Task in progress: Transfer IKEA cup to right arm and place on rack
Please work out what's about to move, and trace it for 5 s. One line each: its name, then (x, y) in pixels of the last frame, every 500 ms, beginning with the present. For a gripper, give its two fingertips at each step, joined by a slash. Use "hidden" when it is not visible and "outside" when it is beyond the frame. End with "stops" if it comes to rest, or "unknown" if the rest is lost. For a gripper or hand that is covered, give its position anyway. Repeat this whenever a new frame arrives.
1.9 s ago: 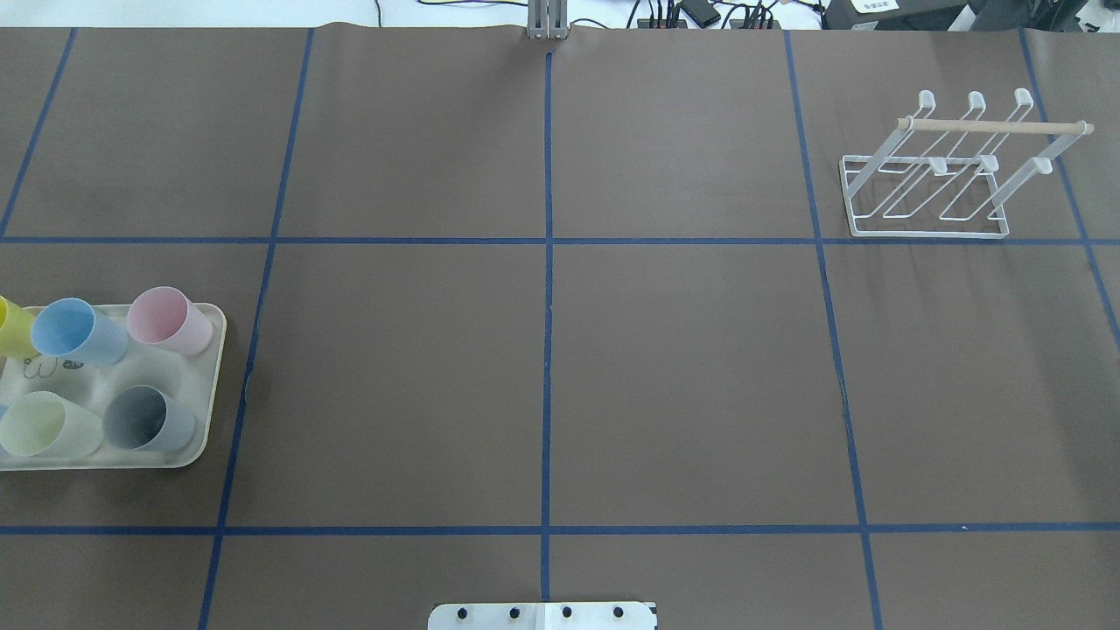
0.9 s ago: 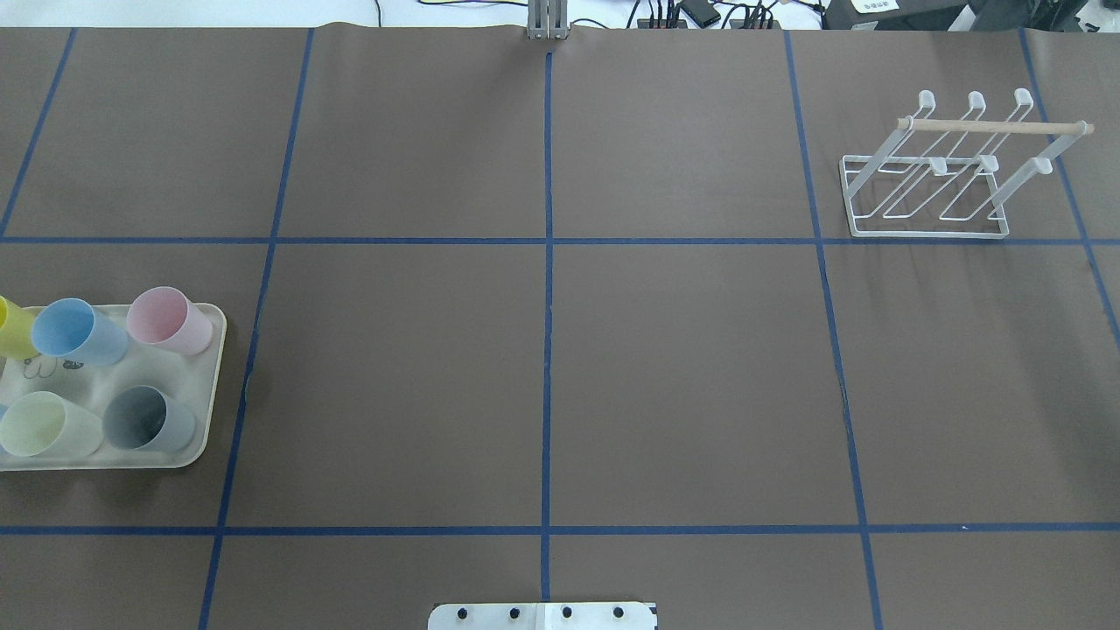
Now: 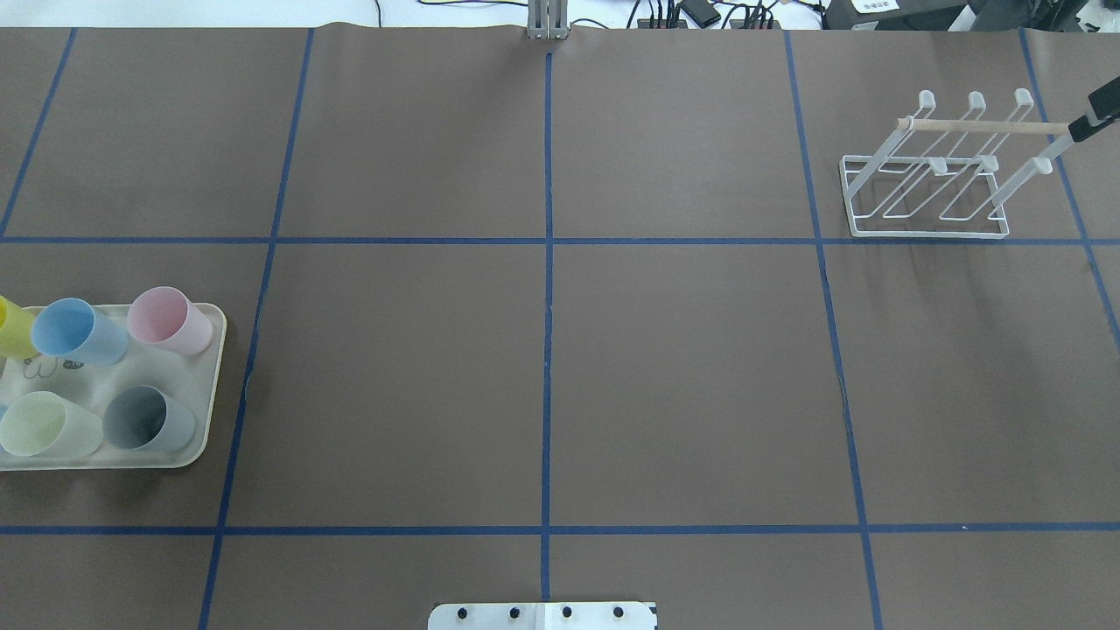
yellow cup: (11, 327) (11, 327) (11, 327) (11, 327) (9, 334) (7, 343) hidden hidden hidden (154, 67) (294, 69)
robot's left gripper: outside outside outside outside outside outside outside outside outside (68, 96)/(69, 94) (306, 103)/(306, 101)
robot's right gripper: (1074, 138)/outside (1039, 119)/(1105, 117) (1024, 103)/(1088, 102) (1014, 95)/(1077, 94) (1011, 91)/(1075, 91) (1012, 89)/(1076, 89) (1011, 85)/(1075, 85) (981, 40)/(1049, 37) outside outside/(837, 16) outside/(749, 25)

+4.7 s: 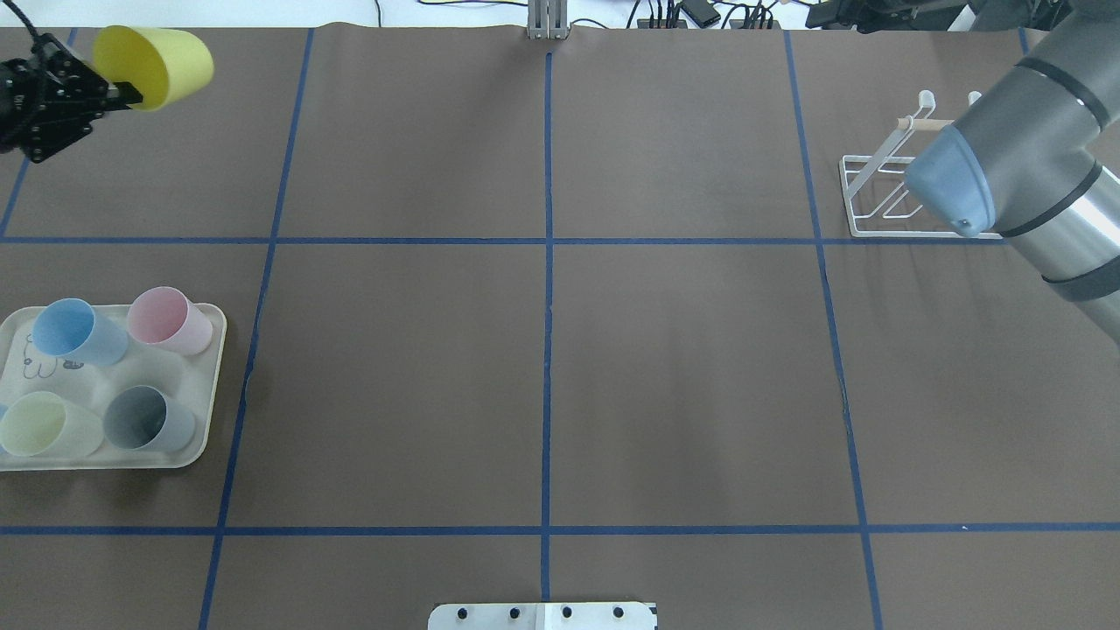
yellow cup: (154, 67) (379, 71) (413, 45) (423, 25) (490, 38) (527, 46) (540, 55) (551, 64) (557, 72) (563, 83) (559, 92)
robot's left gripper: (145, 95)/(146, 94) (389, 109)/(390, 107) (430, 96)/(430, 94) (425, 64)/(424, 62) (495, 89)/(494, 87) (528, 98)/(527, 95) (538, 108)/(537, 106) (555, 112)/(554, 110) (561, 119)/(560, 117) (564, 130)/(564, 128) (566, 140)/(565, 136)
robot's right gripper: outside/(804, 19) outside/(717, 32) outside/(652, 53) outside/(608, 60) outside/(593, 78) (570, 21)/(579, 99) stops

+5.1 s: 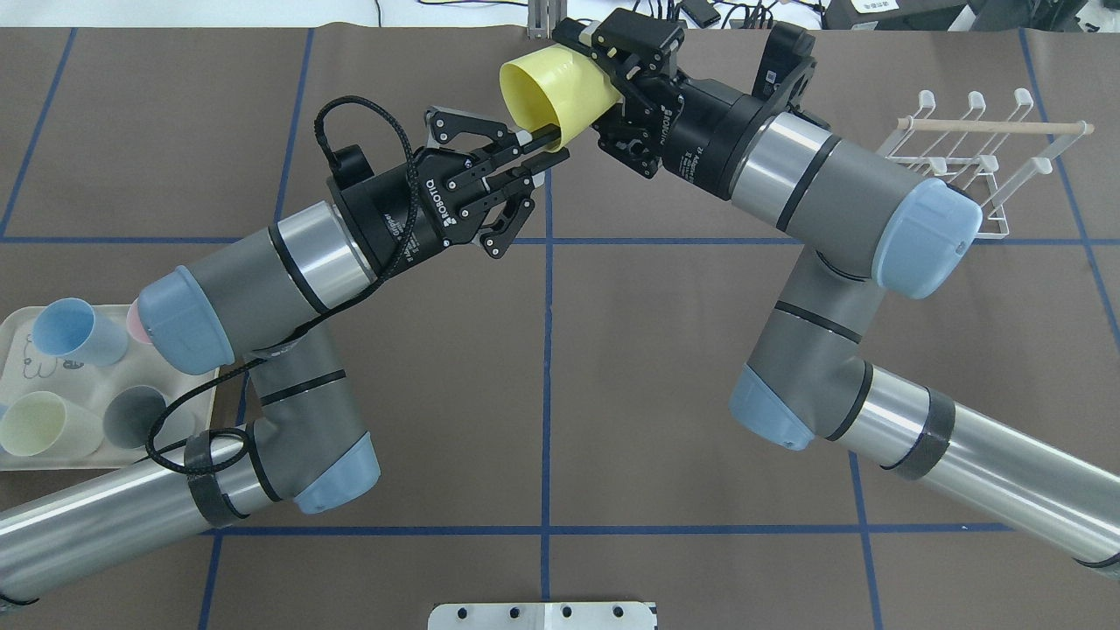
yellow cup: (558, 94) (568, 87) (638, 25) (759, 11) (907, 23) (1021, 43) (1056, 82) (1080, 114) (1077, 125) (1086, 118) (1078, 131)
robot's left gripper: (566, 146)/(561, 131) (566, 182)/(541, 102) (535, 202)/(507, 112) (444, 239)/(418, 157) (322, 259)/(318, 186) (209, 256)/(225, 195) (160, 266)/(183, 214) (161, 269)/(185, 218) stops
robot's right gripper: (562, 30)/(567, 94) (564, 28)/(569, 86) outside/(630, 12) outside outside (1039, 8)/(1084, 14) (1094, 52)/outside (1045, 93)/(1101, 85) (1052, 99)/(1107, 91) (1065, 91)/outside (1053, 107)/(1109, 100)

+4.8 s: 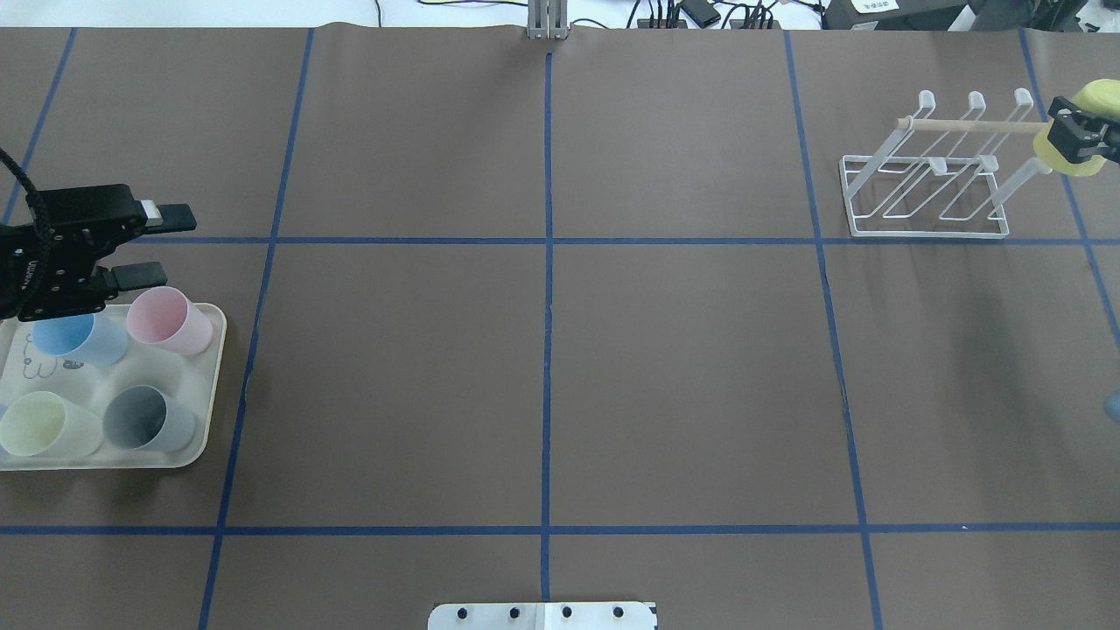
yellow cup: (1080, 128) (1076, 137) (1076, 142) (1075, 146) (1074, 151) (1073, 154) (1039, 167) (1016, 182) stops
robot's left gripper: (166, 270)/(192, 220) (165, 270)/(191, 220) (167, 271)/(193, 221) (167, 271)/(194, 222) (168, 272)/(194, 222) (168, 272)/(194, 222) (169, 272)/(195, 222) (169, 271)/(195, 222) (147, 277)/(180, 235) (81, 279)/(140, 270) (38, 288)/(106, 307)
robot's right gripper: (1057, 103)/(1113, 95) (1050, 113)/(1106, 105) (1049, 117)/(1104, 109) (1047, 123)/(1102, 115) (1045, 129)/(1100, 121) (1043, 132)/(1098, 124) (1041, 132)/(1097, 124) (1035, 138)/(1109, 127) (1022, 133)/(1094, 120) (1034, 115)/(1106, 101) (1031, 66)/(1093, 68)

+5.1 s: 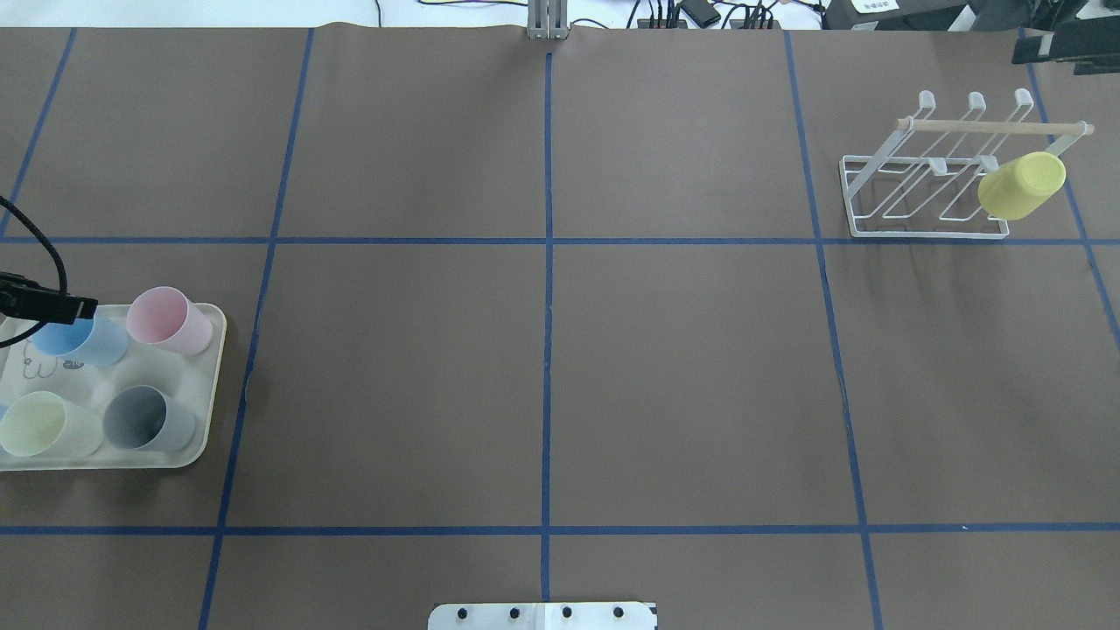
light blue cup: (79, 331) (79, 331) (79, 331) (79, 331) (79, 331) (79, 331) (75, 321) (48, 246) (21, 172) (47, 95) (167, 69)
robot's left gripper: (23, 284)/(89, 308) outside/(30, 307) outside/(39, 305) outside/(52, 307) (10, 290)/(65, 315) (33, 309)/(79, 332) (51, 322)/(54, 323) outside outside outside (163, 94)/(164, 93)
robot's right gripper: (1014, 52)/(1071, 63) (932, 13)/(977, 53) (883, 33)/(928, 75) (881, 36)/(926, 77) (882, 37)/(927, 78) (882, 41)/(928, 81) (880, 38)/(925, 79) (880, 37)/(925, 78) (876, 39)/(922, 79) (848, 27)/(894, 67) outside/(822, 30)

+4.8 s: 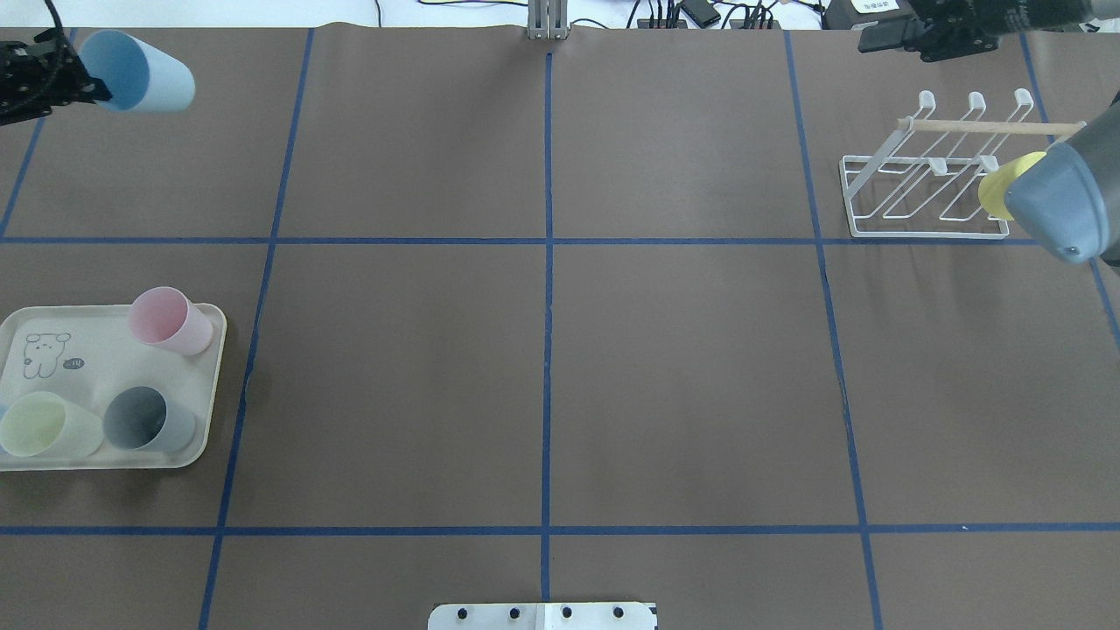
light blue cup: (137, 74) (229, 60) (317, 44) (387, 22) (435, 15) (485, 37) (509, 54) (522, 68) (536, 83) (543, 91) (544, 98)
robot's left gripper: (110, 92)/(112, 91) (242, 101)/(242, 100) (304, 85)/(303, 83) (390, 62)/(389, 60) (440, 55)/(439, 53) (492, 86)/(491, 84) (525, 112)/(524, 110) (539, 126)/(537, 124) (549, 131)/(548, 130) (552, 138)/(551, 137) (564, 158)/(553, 140)
robot's right gripper: outside/(855, 40) outside/(726, 34) outside/(653, 36) outside/(585, 68) outside/(571, 84) outside/(574, 89) (556, 4)/(572, 93) (549, 17)/(566, 103) (542, 27)/(560, 111) (541, 28)/(559, 111) (539, 33)/(553, 101)

